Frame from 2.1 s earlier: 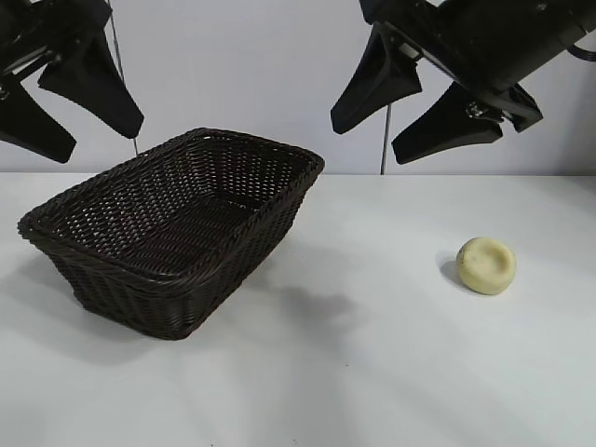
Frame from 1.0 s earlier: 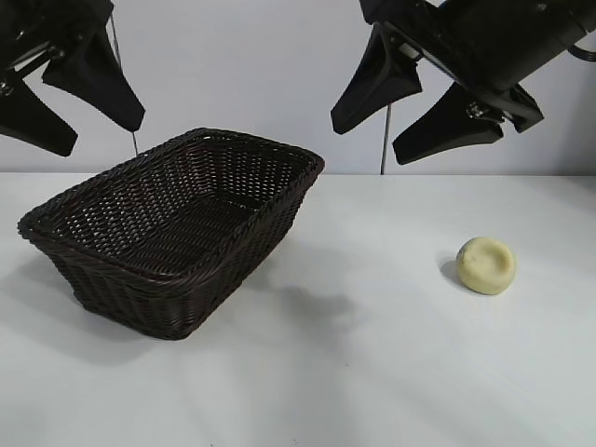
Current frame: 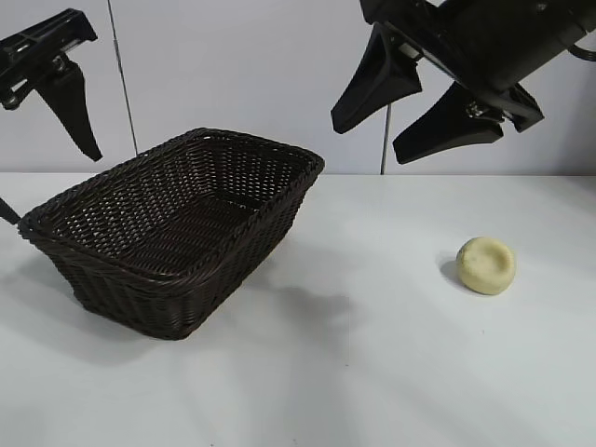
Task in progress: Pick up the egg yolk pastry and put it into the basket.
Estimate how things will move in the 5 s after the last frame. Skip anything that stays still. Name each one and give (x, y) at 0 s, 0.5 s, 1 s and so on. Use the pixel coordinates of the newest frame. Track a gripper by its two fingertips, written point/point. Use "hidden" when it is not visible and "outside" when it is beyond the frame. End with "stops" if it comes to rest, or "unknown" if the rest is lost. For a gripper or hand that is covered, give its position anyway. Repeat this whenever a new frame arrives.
dark wicker basket: (172, 231) (172, 231) (172, 231) (177, 231) (189, 229) (187, 214) (199, 195) (216, 195) (231, 221) (245, 249) (244, 254)
robot's left gripper: (28, 212)/(86, 172) (48, 242)/(103, 205) (76, 313)/(127, 278) (104, 304)/(127, 286) (115, 295)/(124, 288) (66, 247)/(76, 240) (61, 227)/(71, 221) (82, 195)/(91, 191) (105, 215)/(113, 212) (130, 243)/(137, 241) (129, 247)/(144, 242)

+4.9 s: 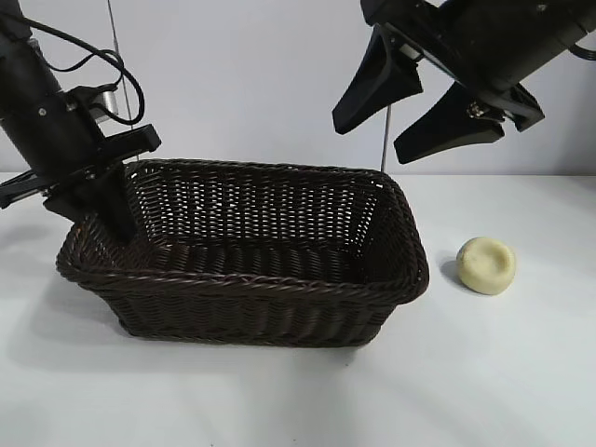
robot's left gripper: (131, 246)/(139, 244) (112, 247)/(151, 235) (80, 154)/(122, 143) outside/(10, 157) outside outside outside stops
robot's right gripper: (344, 135)/(385, 157) (344, 135)/(385, 157) (344, 135)/(385, 157) (344, 135)/(385, 157) (344, 135)/(385, 157) (344, 136)/(385, 158) (344, 137)/(385, 159) (343, 139)/(384, 161) (343, 141)/(385, 164) (378, 150)/(422, 172) (441, 159)/(484, 174)

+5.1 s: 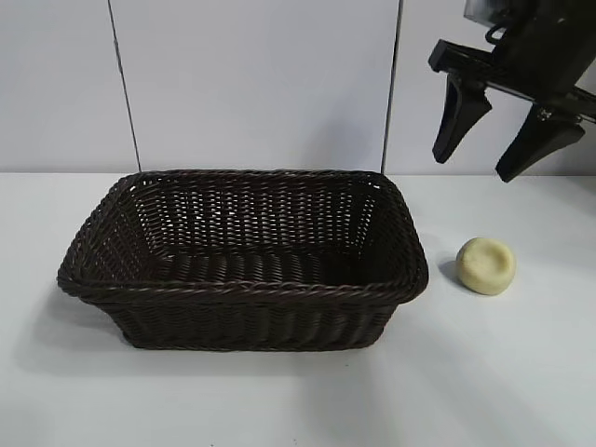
pale yellow egg yolk pastry: (485, 265) (485, 265) (483, 264) (474, 239) (439, 158) (389, 96) (274, 111) (235, 166) (241, 219) (246, 270) (246, 272)
robot's right gripper: (445, 164)/(488, 178) (462, 241)/(505, 247) (466, 268)/(508, 272) (484, 268)/(488, 268) (463, 145)/(465, 145) (382, 97)/(385, 98) (241, 110)/(244, 111) (224, 178)/(227, 178) (235, 273)/(237, 273) (212, 249)/(259, 237) (222, 204)/(272, 192)

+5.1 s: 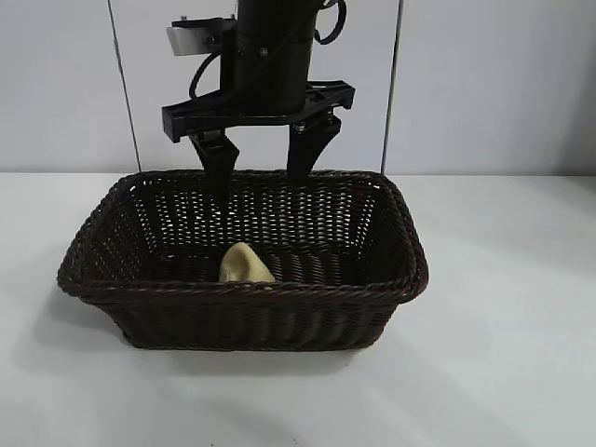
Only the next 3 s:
robot's right gripper: (224, 203)/(274, 190) (279, 175)/(327, 168) (389, 141)/(436, 140) (494, 133)/(543, 134) (487, 133)/(537, 137) (580, 186)/outside outside

